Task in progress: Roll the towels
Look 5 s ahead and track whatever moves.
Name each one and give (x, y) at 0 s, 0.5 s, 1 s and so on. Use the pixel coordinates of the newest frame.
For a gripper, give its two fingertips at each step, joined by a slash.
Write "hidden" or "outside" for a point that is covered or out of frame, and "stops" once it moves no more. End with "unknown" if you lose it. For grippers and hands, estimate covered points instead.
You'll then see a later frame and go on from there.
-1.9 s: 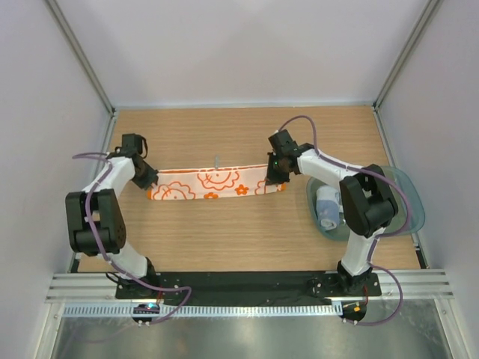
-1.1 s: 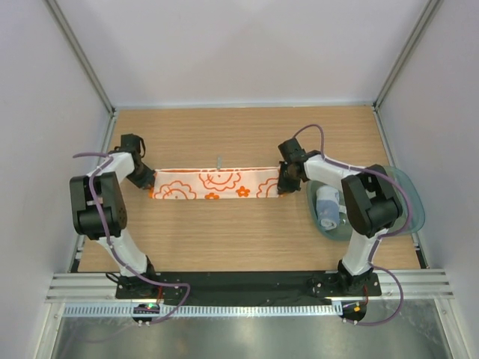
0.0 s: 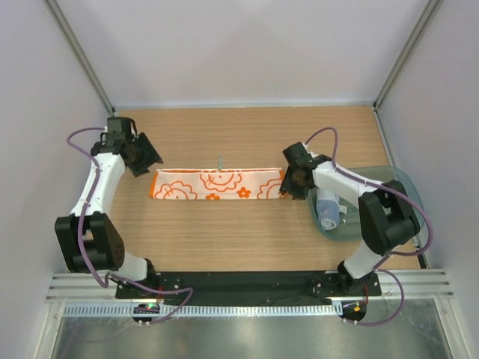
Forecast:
white towel with orange flowers: (219, 184) (219, 184) (219, 183) (221, 182) (226, 184) (228, 185) (229, 187) (230, 187) (225, 188) (215, 186) (208, 185)
robot's left gripper: (150, 170)/(161, 161) (152, 170)/(163, 162) (152, 170)/(163, 162) (153, 170)/(163, 162) (181, 176)/(193, 170) (228, 201)/(237, 199) (238, 194)/(240, 194) (236, 198)/(237, 198) (237, 199)/(241, 198) (214, 168)/(224, 164) (159, 190)/(173, 185)
robot's right gripper: (284, 194)/(293, 198) (283, 193)/(291, 197) (284, 191)/(288, 193) (285, 188)/(285, 189) (295, 180)/(295, 181) (296, 182)/(297, 182) (297, 186)/(298, 186) (297, 187)/(298, 187) (290, 175)/(291, 175) (244, 162)/(244, 162) (209, 161)/(210, 161)

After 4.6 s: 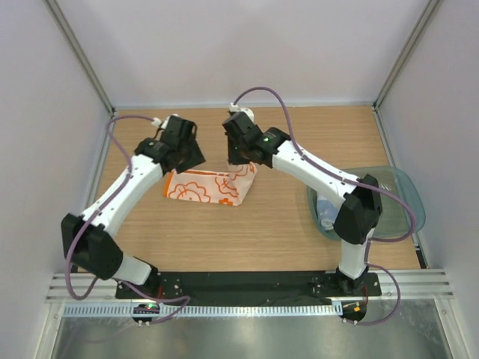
white towel with orange flowers: (213, 185) (206, 185) (201, 186) (199, 186) (199, 186) (199, 186) (199, 186) (198, 187) (222, 209) (228, 216) (228, 216)
robot's left gripper: (192, 166)/(203, 161) (155, 193)/(169, 189) (141, 194)/(160, 188) (139, 194)/(159, 189) (139, 194)/(158, 189) (138, 195)/(157, 189) (138, 195)/(157, 189) (137, 195)/(157, 189) (168, 191)/(181, 187) (201, 197)/(212, 196) (204, 205)/(209, 204)
robot's right gripper: (232, 159)/(232, 159) (202, 163)/(203, 163) (179, 170)/(180, 170) (171, 186)/(171, 186) (163, 191)/(182, 188) (200, 173)/(221, 173) (223, 195)/(241, 198) (223, 204)/(226, 205) (253, 227)/(254, 227) (260, 234)/(261, 234) (259, 235)/(260, 235)

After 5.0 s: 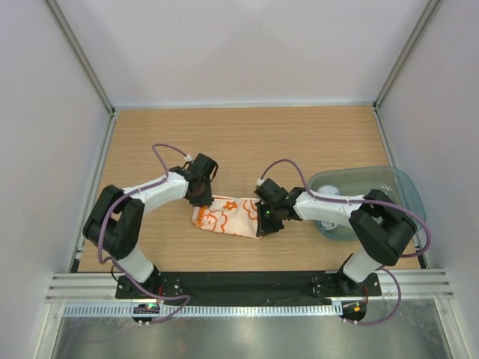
robot's left gripper: (205, 205)/(208, 204) (206, 198)/(206, 198) (194, 197)/(201, 196) (186, 188)/(196, 186) (194, 211)/(195, 210) (196, 216)/(197, 216) (195, 216)/(197, 215) (191, 204)/(198, 202) (197, 207)/(204, 205) (202, 217)/(208, 215) (192, 204)/(198, 202)
robot's right gripper: (259, 235)/(260, 235) (258, 235)/(260, 235) (252, 235)/(261, 235) (258, 233)/(276, 231) (251, 226)/(253, 225) (253, 233)/(254, 233) (251, 234)/(252, 234) (247, 226)/(256, 225) (257, 206)/(262, 207) (259, 210)/(264, 211) (253, 211)/(258, 212)

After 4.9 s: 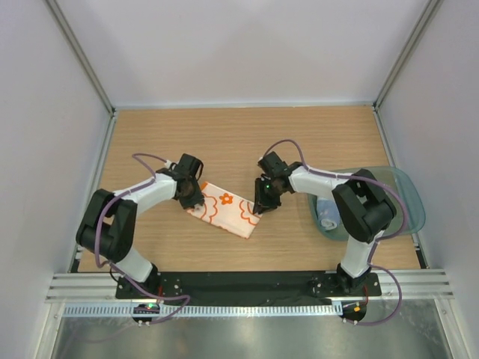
robot's left gripper: (195, 206)/(200, 204) (183, 196)/(190, 194) (203, 198)/(211, 197) (237, 225)/(244, 228) (242, 233)/(249, 239) (244, 231)/(249, 236) (243, 234)/(243, 234) (241, 231)/(241, 231) (237, 223)/(237, 223) (234, 223)/(234, 223) (232, 228)/(232, 228)
robot's right gripper: (254, 212)/(259, 213) (251, 206)/(259, 207) (263, 197)/(274, 198) (279, 202)/(291, 204) (283, 205)/(296, 208) (283, 206)/(296, 209) (272, 203)/(287, 207) (250, 211)/(266, 217) (246, 212)/(260, 218) (246, 212)/(255, 216) (249, 206)/(250, 207)

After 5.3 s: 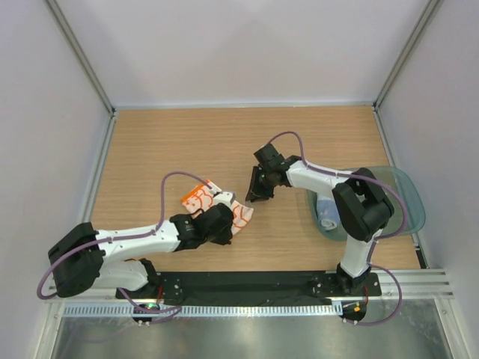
white towel with orange flowers: (217, 207) (216, 206) (214, 204) (214, 203) (216, 201) (215, 200) (215, 200) (214, 198) (210, 195) (211, 194) (219, 196)
robot's left gripper: (231, 234)/(231, 234) (230, 225)/(230, 225) (222, 222)/(222, 222) (217, 223)/(217, 223) (221, 221)/(221, 221) (208, 221)/(209, 221) (209, 211)/(215, 212) (226, 215)/(233, 217) (221, 215)/(232, 218) (216, 213)/(230, 217) (220, 211)/(220, 211)
robot's right gripper: (247, 199)/(251, 200) (257, 182)/(267, 185) (250, 191)/(256, 193) (231, 201)/(234, 202) (228, 207)/(231, 207) (229, 204)/(231, 205) (230, 203)/(232, 204) (231, 202)/(233, 203) (228, 198)/(230, 199) (225, 190)/(227, 191) (225, 182)/(227, 183)

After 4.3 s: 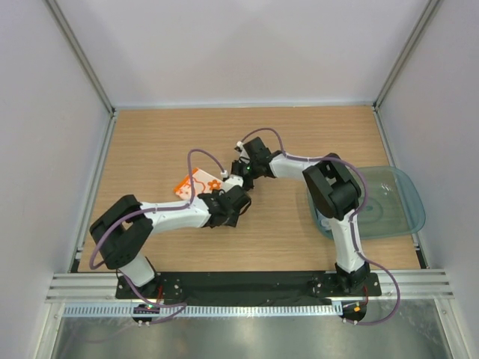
white towel with orange flowers: (208, 193) (217, 196) (225, 198) (231, 200) (228, 198) (225, 197) (223, 195) (221, 194) (221, 193) (223, 194) (225, 199)
robot's left gripper: (216, 214)/(230, 218) (218, 213)/(221, 214) (228, 212)/(228, 212) (244, 214)/(245, 214) (241, 206)/(241, 206) (237, 203)/(237, 202) (231, 209)/(231, 209) (229, 205)/(229, 205) (228, 206)/(228, 206) (215, 203)/(220, 200) (225, 205)/(233, 206)
robot's right gripper: (226, 193)/(228, 194) (225, 184)/(228, 184) (239, 170)/(242, 171) (263, 151)/(272, 156) (255, 187)/(264, 191) (244, 194)/(254, 198) (239, 193)/(249, 198) (232, 193)/(242, 198) (231, 196)/(234, 197) (234, 197)/(238, 199) (235, 203)/(241, 205)

